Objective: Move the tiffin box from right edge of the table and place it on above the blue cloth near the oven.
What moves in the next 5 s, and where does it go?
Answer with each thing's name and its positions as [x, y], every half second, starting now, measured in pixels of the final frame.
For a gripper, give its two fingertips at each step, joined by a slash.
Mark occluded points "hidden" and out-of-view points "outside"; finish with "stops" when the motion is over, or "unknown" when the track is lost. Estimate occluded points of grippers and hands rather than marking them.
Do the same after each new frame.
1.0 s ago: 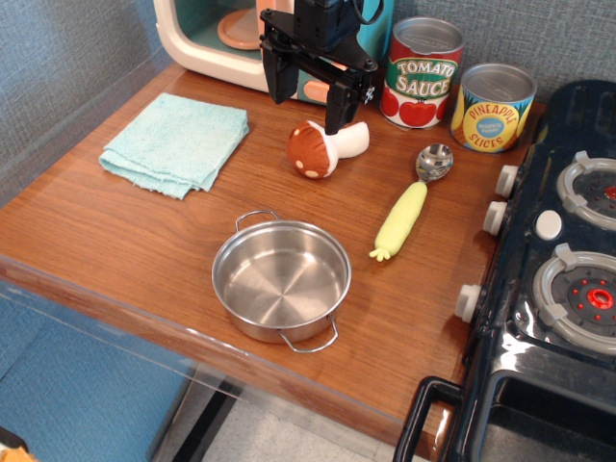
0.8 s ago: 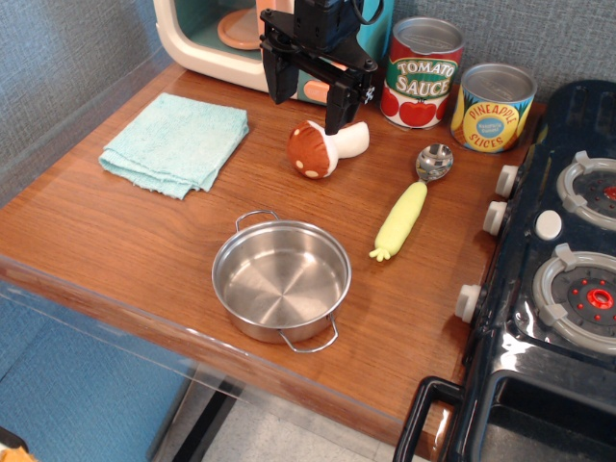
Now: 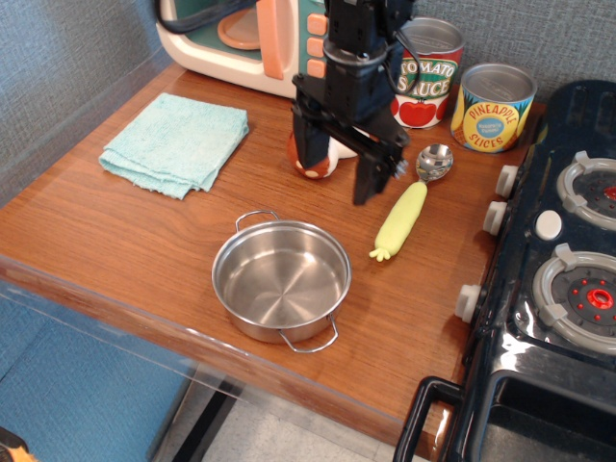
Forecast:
steel pot with two handles: [282, 281] [282, 281] [282, 281] [283, 279] [289, 270] [237, 180] [192, 107] [181, 114] [170, 121] [177, 126] [177, 126]
black robot gripper: [308, 167]/[361, 202] [305, 239]/[365, 282] [302, 286]/[370, 323] [319, 298]/[366, 325] [328, 303]/[346, 315] [272, 189]/[289, 200] [225, 102]/[241, 111] [215, 113]/[230, 121] [205, 123]/[218, 131] [201, 127]/[241, 137] [206, 104]/[260, 123]

